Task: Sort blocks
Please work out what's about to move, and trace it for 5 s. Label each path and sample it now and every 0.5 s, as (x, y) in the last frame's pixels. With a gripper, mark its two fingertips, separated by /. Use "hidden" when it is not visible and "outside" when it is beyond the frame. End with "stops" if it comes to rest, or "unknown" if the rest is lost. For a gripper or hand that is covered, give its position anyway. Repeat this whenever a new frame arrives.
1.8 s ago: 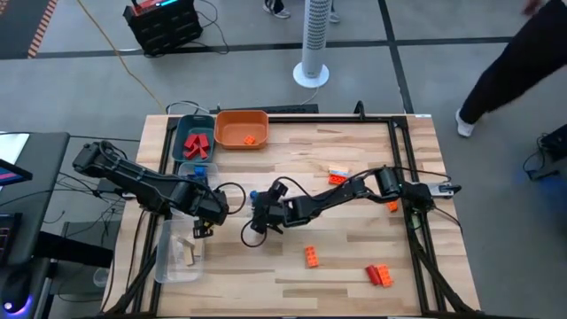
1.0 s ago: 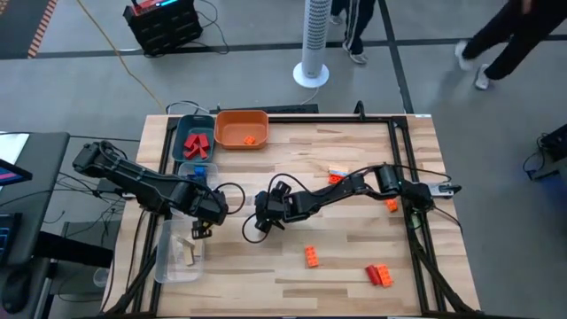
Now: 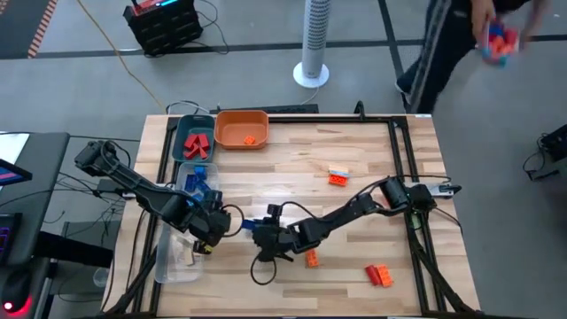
orange toy brick: (311, 256) (311, 256) (311, 256) (311, 256) (311, 256) (311, 256) (311, 256) (311, 256) (310, 256) (307, 248) (292, 218)
robot's left gripper: (225, 216)/(221, 233) (233, 213)/(230, 231) (235, 216)/(231, 232) (227, 216)/(226, 224) (186, 192)/(186, 200) (186, 184)/(189, 204) (205, 198)/(208, 217) (204, 200)/(207, 219) (203, 202)/(206, 221) (220, 194)/(219, 214) (244, 187)/(239, 205)
robot's right gripper: (253, 230)/(255, 223) (242, 230)/(244, 222) (233, 229)/(236, 220) (240, 232)/(243, 218) (251, 230)/(255, 217) (267, 229)/(272, 216) (306, 256)/(315, 245) (306, 257)/(316, 248) (305, 259)/(314, 250) (306, 250)/(310, 245) (291, 220)/(294, 214)

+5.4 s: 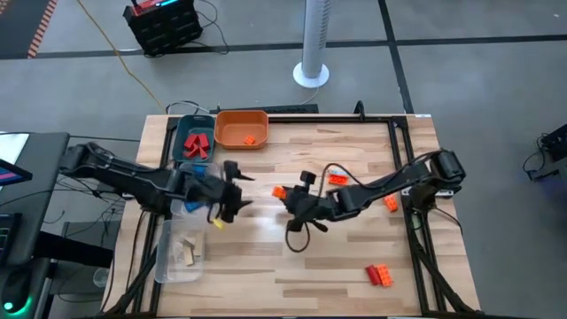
orange toy brick: (280, 193) (272, 191) (265, 190) (265, 190) (254, 164) (241, 132) hidden (236, 142) stops
orange toy brick: (338, 180) (338, 180) (338, 180) (338, 180) (338, 180) (338, 180) (338, 180) (338, 180) hidden hidden (319, 201)
robot's left gripper: (253, 182)/(251, 201) (258, 167)/(259, 189) (263, 175)/(263, 197) (269, 182)/(270, 193) (265, 169)/(267, 177) (245, 128)/(249, 133) (247, 128)/(253, 135) (254, 126)/(260, 137) (262, 164)/(264, 178) (252, 169)/(255, 183) (254, 168)/(257, 182)
robot's right gripper: (281, 197)/(283, 190) (266, 188)/(268, 181) (263, 193)/(264, 186) (263, 194)/(264, 186) (275, 193)/(280, 178) (269, 219)/(273, 205) (274, 220)/(276, 207) (298, 197)/(302, 186) (329, 189)/(334, 177) (339, 189)/(343, 176) (328, 205)/(330, 193)

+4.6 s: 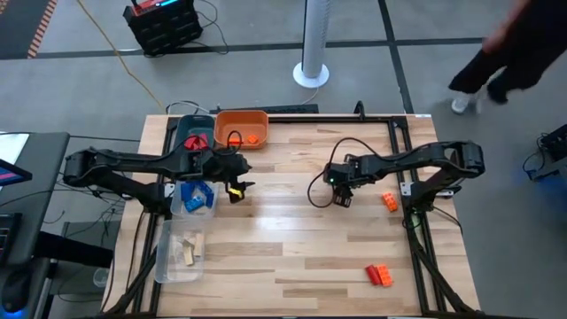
orange toy brick: hidden (319, 201) (305, 198) (290, 195) (282, 193) (278, 190) (274, 188) stops
robot's left gripper: (252, 169)/(255, 183) (254, 167)/(257, 181) (254, 168)/(256, 182) (259, 178)/(259, 192) (269, 185)/(267, 200) (276, 180)/(275, 196) (275, 188)/(274, 198) (275, 188)/(274, 200) (277, 182)/(276, 197) (276, 189)/(276, 194) (275, 188)/(275, 194)
robot's right gripper: (338, 189)/(341, 177) (325, 206)/(326, 195) (320, 202)/(321, 197) (302, 199)/(302, 194) (280, 194)/(280, 189) (280, 195)/(280, 190) (278, 194)/(279, 189) (279, 194)/(279, 189) (279, 198)/(279, 193) (283, 198)/(284, 189) (311, 188)/(316, 177)

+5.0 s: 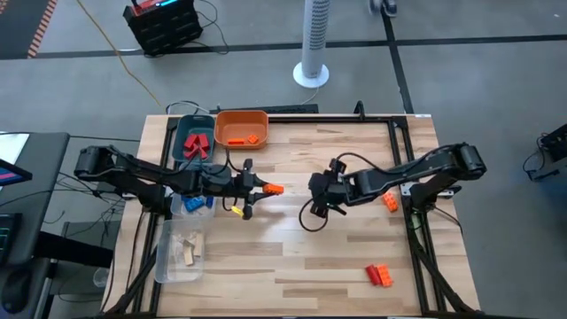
orange toy brick: (273, 189) (252, 142) hidden hidden hidden hidden (233, 129) stops
red cylinder block: (373, 275) (373, 275) (373, 275) (373, 275) (373, 275) hidden hidden (372, 277) hidden (295, 210) (272, 205)
robot's left gripper: (275, 188)/(275, 194) (257, 145)/(260, 149) (240, 135)/(243, 138) (247, 133)/(252, 140) (245, 140)/(251, 150) (254, 154)/(258, 166) (256, 155)/(259, 168) (255, 156)/(258, 169) (264, 184)/(263, 197) (265, 197)/(262, 211) (265, 196)/(262, 211)
robot's right gripper: (311, 188)/(316, 177) (307, 205)/(311, 196) (311, 204)/(315, 195) (315, 214)/(319, 204) (342, 260)/(349, 250) (364, 277)/(374, 268) (364, 275)/(374, 266) (365, 273)/(369, 268) (320, 231)/(324, 227) (284, 209)/(287, 204) (260, 203)/(262, 198)

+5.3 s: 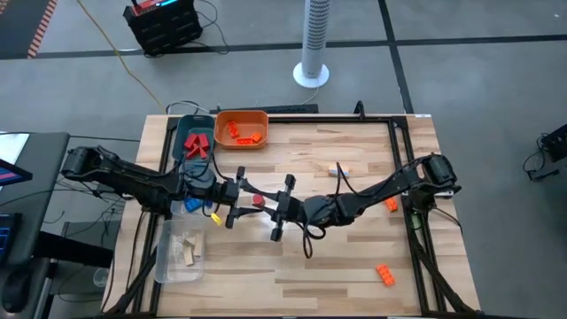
red cylinder block: (258, 201) (257, 191) (256, 182) hidden hidden (183, 152) hidden (183, 150) stops
robot's left gripper: (266, 196)/(263, 211) (265, 196)/(263, 208) (264, 178)/(264, 186) (231, 141)/(235, 147) (197, 134)/(204, 139) (219, 137)/(226, 145) (254, 156)/(258, 168) (249, 161)/(251, 173) (242, 164)/(245, 175) stops
robot's right gripper: (254, 202)/(256, 196) (251, 205)/(252, 199) (254, 205)/(260, 190) (271, 230)/(275, 215) (277, 237)/(281, 222) (298, 214)/(304, 201) (319, 183)/(325, 171) (330, 173)/(335, 162) (337, 180)/(341, 171) (339, 178)/(341, 172) (334, 185)/(336, 182)

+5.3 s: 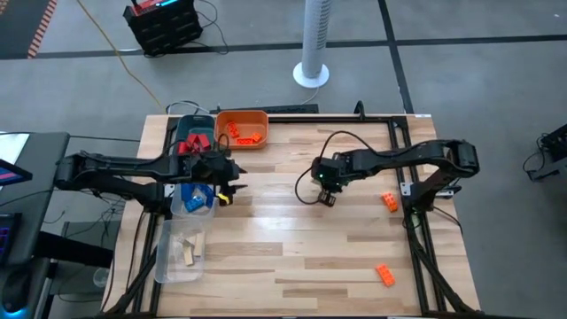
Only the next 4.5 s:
gray-sided wooden block: hidden hidden (275, 191) (269, 191) (266, 193) (262, 198) hidden hidden (187, 255) (187, 255)
robot's left gripper: (246, 172)/(246, 184) (266, 181)/(265, 193) (277, 190)/(275, 202) (279, 190)/(278, 199) (278, 193)/(278, 196) (248, 209)/(247, 212) (203, 234)/(203, 237) (183, 228)/(183, 232) (177, 235)/(177, 244) (214, 197)/(214, 208)
robot's right gripper: (323, 186)/(324, 183) (296, 193)/(297, 190) (280, 194)/(281, 190) (277, 194)/(278, 191) (278, 198)/(279, 193) (303, 209)/(305, 198) (312, 218)/(315, 208) (309, 218)/(313, 209) (325, 212)/(328, 203) (336, 190)/(342, 181)

